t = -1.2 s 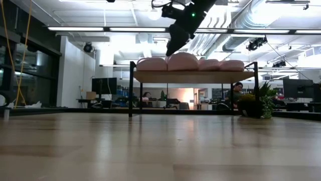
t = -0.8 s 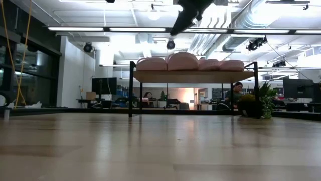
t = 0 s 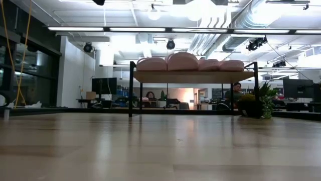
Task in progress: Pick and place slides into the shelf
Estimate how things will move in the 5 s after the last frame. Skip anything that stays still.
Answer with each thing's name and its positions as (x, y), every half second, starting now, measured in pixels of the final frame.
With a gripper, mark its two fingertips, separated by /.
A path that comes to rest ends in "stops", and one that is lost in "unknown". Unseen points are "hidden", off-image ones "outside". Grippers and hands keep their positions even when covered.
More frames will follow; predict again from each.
robot's left gripper: outside outside outside outside outside outside (76, 3)/(75, 2) (76, 5)/(75, 3) (78, 1)/outside (81, 24)/(80, 23) (80, 39)/(79, 38)
robot's right gripper: outside outside outside outside outside/(248, 3) outside (257, 5)/(250, 11) outside/(255, 5) (262, 2)/(254, 8) (259, 16)/(252, 22) (260, 45)/(252, 48)

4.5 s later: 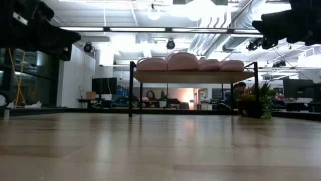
robot's left gripper: (81, 26)/(80, 25) (80, 39)/(79, 38) stops
robot's right gripper: (259, 17)/(252, 23) (260, 47)/(252, 51) (256, 61)/(250, 64) stops

